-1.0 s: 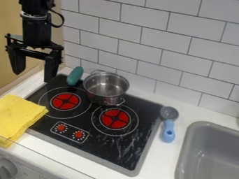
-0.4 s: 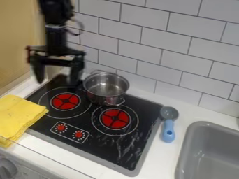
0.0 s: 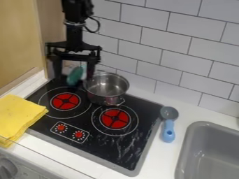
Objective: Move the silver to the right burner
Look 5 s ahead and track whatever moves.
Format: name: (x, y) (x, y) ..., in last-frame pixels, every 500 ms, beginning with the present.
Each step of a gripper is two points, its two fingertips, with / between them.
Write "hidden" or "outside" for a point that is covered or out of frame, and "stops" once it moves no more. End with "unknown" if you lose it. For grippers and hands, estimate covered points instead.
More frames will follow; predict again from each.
silver pot: (106, 89) (106, 89) (106, 89) (108, 87) (111, 84) (97, 107) (97, 127) (106, 136) (103, 139) stops
black robot gripper: (58, 80)/(89, 82) (66, 86)/(91, 88) (75, 91)/(94, 93) (80, 90)/(94, 90) (83, 83)/(92, 83) (66, 109)/(74, 108) (65, 130)/(74, 130) (71, 141)/(83, 140) (63, 144)/(80, 147) (62, 113)/(97, 117) (90, 95)/(122, 105)

